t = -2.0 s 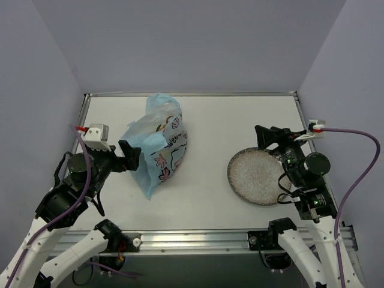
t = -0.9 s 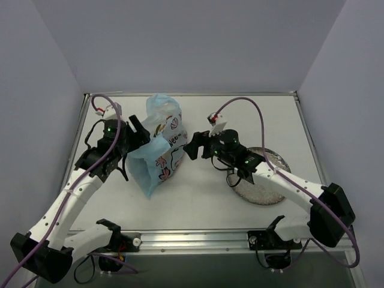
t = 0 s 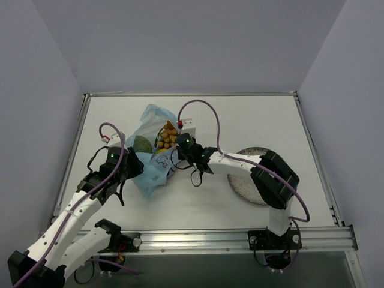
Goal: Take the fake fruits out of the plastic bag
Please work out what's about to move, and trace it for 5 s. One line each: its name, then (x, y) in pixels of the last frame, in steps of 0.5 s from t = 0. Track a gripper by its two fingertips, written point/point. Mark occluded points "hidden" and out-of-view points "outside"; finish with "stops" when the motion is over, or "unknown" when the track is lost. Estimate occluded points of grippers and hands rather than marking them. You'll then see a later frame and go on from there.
light blue plastic bag: (154, 150) (163, 164) (163, 163) (162, 164) (161, 163) (160, 163) (164, 163) (164, 161) (163, 155) stops
bunch of yellow-brown longans: (167, 136) (176, 154) (177, 151) (178, 149) (178, 149) (177, 147) (163, 148) (163, 149) (201, 138) (255, 158) (258, 169)
yellow-green mango: (162, 152) (167, 161) (166, 160) (166, 160) (166, 160) (166, 160) (170, 161) hidden hidden (172, 158) (172, 159)
green netted melon: (142, 145) (149, 151) (152, 153) (154, 155) (154, 155) (154, 155) hidden (150, 151) stops
robot's left gripper: (138, 166)/(142, 164) (145, 180)/(161, 175) (152, 180)/(152, 180) (150, 182)/(150, 182) (151, 182)/(151, 182) (151, 182)/(151, 182) (152, 177)/(152, 177) (151, 172)/(151, 172) (150, 165)/(150, 165) (149, 167)/(149, 167) (150, 170)/(150, 170)
robot's right gripper: (179, 149)/(179, 149) (191, 172)/(191, 172) (183, 157)/(189, 155) (165, 154)/(166, 153) (162, 145)/(175, 141) (171, 143)/(172, 143) (161, 122)/(162, 122) (157, 117)/(158, 117) (209, 94)/(209, 94) (269, 127)/(270, 128) (262, 154)/(274, 162)

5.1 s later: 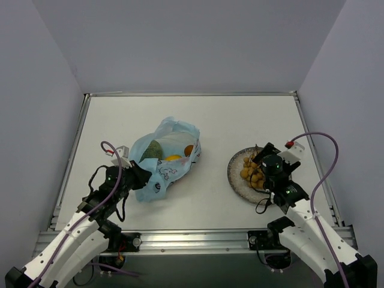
light blue plastic bag: (165, 157) (165, 159) (163, 165) (164, 173) (167, 173) (165, 170) (166, 173) (166, 175) (165, 171) (163, 162) (164, 165)
bunch of yellow-brown longans: (258, 170) (263, 168) (273, 163) stops
yellow-green mango: (172, 160) (172, 160) (171, 162) (167, 168) (169, 169) (169, 166) hidden hidden hidden (169, 172) (228, 146)
orange fruit: (190, 151) (190, 151) hidden (188, 164) (190, 165) hidden hidden hidden hidden hidden (187, 154)
green netted melon: (152, 152) (153, 153) (154, 157) (151, 164) hidden hidden hidden hidden hidden (154, 158) (154, 161)
robot's left gripper: (150, 172)/(150, 172) (151, 174)/(151, 174) (149, 181)/(149, 181) (143, 189)/(156, 185) (149, 188)/(166, 185) (158, 184)/(158, 184) (164, 195)/(164, 195) (171, 198)/(171, 198) (169, 191)/(169, 191) (165, 179)/(165, 179) (162, 184)/(162, 184)
robot's right gripper: (261, 152)/(276, 162) (215, 140)/(215, 140) (163, 148)/(163, 148) (169, 184)/(171, 183) (171, 182)/(176, 180) (176, 164)/(187, 162) (169, 162)/(181, 162) (167, 163)/(181, 165) (163, 158)/(175, 157) (162, 176)/(173, 171) (219, 148)/(233, 149)

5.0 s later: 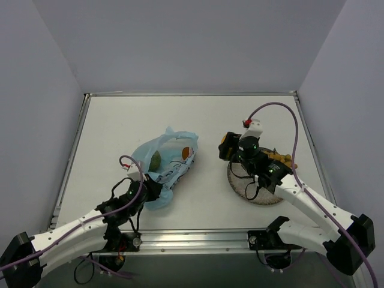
light blue plastic bag: (164, 165) (164, 167) (164, 170) (161, 174) (160, 179) (159, 181) (159, 183) (160, 181) (162, 172) (164, 167) (164, 165)
yellow-green mango: (228, 146) (239, 165) (239, 166) (242, 166) (242, 166) (242, 166) (242, 166) (242, 166) (242, 166) hidden (242, 166)
red apple: hidden hidden (167, 177) (164, 181) hidden hidden hidden hidden (190, 158) (236, 158) hidden
orange fruit: (187, 154) (187, 156) (188, 157) hidden (184, 169) (182, 172) hidden (179, 173) (179, 166) (179, 163) (179, 162)
robot's left gripper: (162, 185)/(162, 185) (162, 188)/(162, 188) (162, 191)/(162, 191) (159, 195)/(159, 195) (153, 201)/(155, 200) (150, 204)/(150, 204) (149, 205)/(149, 205) (150, 203)/(150, 203) (154, 192)/(154, 192) (158, 187)/(158, 187) (158, 184)/(158, 184)
robot's right gripper: (220, 148)/(233, 149) (233, 162)/(247, 164) (233, 161)/(247, 163) (173, 161)/(175, 161) (155, 183)/(167, 176) (148, 190)/(164, 181) (145, 197)/(159, 188) (152, 191)/(162, 185) (172, 174)/(182, 169) (235, 168)/(245, 173) (236, 186)/(247, 191)

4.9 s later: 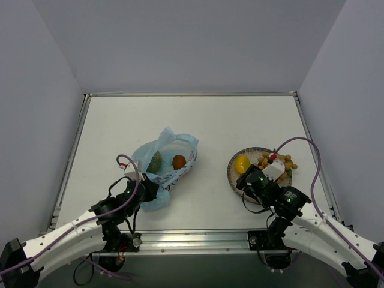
light blue plastic bag: (164, 166) (163, 164) (163, 164) (164, 170) (164, 174) (164, 175) (165, 169) (164, 163) (164, 161) (164, 164) (163, 167)
robot's left gripper: (158, 185)/(158, 185) (159, 183)/(159, 183) (160, 183)/(160, 183) (163, 188)/(163, 188) (165, 197)/(165, 197) (167, 196)/(167, 196) (167, 189)/(167, 189) (168, 184)/(168, 184) (168, 181)/(168, 181) (164, 184)/(164, 184) (162, 187)/(162, 187)
robot's right gripper: (238, 182)/(248, 188) (236, 187)/(247, 193) (233, 179)/(241, 183) (176, 171)/(178, 170) (171, 160)/(182, 159) (171, 162)/(185, 161) (165, 171)/(174, 169) (182, 174)/(190, 172) (235, 181)/(244, 185) (241, 180)/(255, 189) (219, 170)/(222, 170)

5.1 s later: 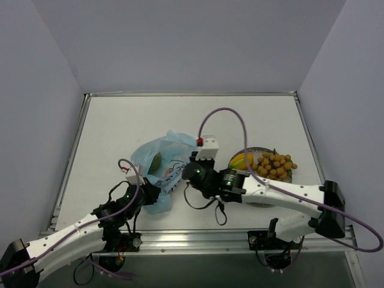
light blue plastic bag: (163, 168) (161, 177) (162, 180) (163, 181) (159, 185) (157, 185) (159, 179) (166, 174) stops
robot's left gripper: (160, 188)/(160, 188) (144, 199)/(154, 196) (139, 188)/(158, 183) (143, 185)/(143, 185) (141, 196)/(141, 196) (136, 193)/(136, 193) (144, 192)/(144, 192) (165, 165)/(165, 165) (154, 188)/(154, 188) (154, 185)/(154, 185) (153, 186)/(153, 186)
robot's right gripper: (193, 165)/(194, 165) (163, 180)/(165, 179) (169, 185)/(173, 184) (167, 185)/(177, 182) (149, 179)/(155, 178) (146, 186)/(151, 184) (164, 160)/(170, 159) (192, 142)/(204, 141) (164, 172)/(164, 172) (153, 176)/(159, 174) (150, 170)/(160, 167)

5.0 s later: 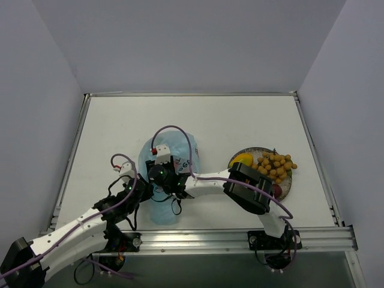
small dark red fruit: hidden hidden hidden (168, 183) hidden hidden hidden hidden hidden (253, 154) (253, 154)
robot's left gripper: (153, 186)/(153, 186) (153, 187)/(153, 187) (153, 187)/(153, 187) (155, 176)/(155, 176) (157, 178)/(157, 178) (160, 183)/(160, 183) (161, 183)/(161, 183) (161, 182)/(161, 182) (156, 182)/(156, 182) stops
robot's right gripper: (150, 170)/(160, 167) (151, 171)/(160, 168) (155, 172)/(163, 169) (167, 185)/(174, 181) (242, 146)/(251, 150) (254, 142)/(262, 146) (251, 147)/(260, 150) (248, 149)/(261, 155) (223, 141)/(224, 142) (158, 181)/(161, 180) (157, 173)/(164, 172)

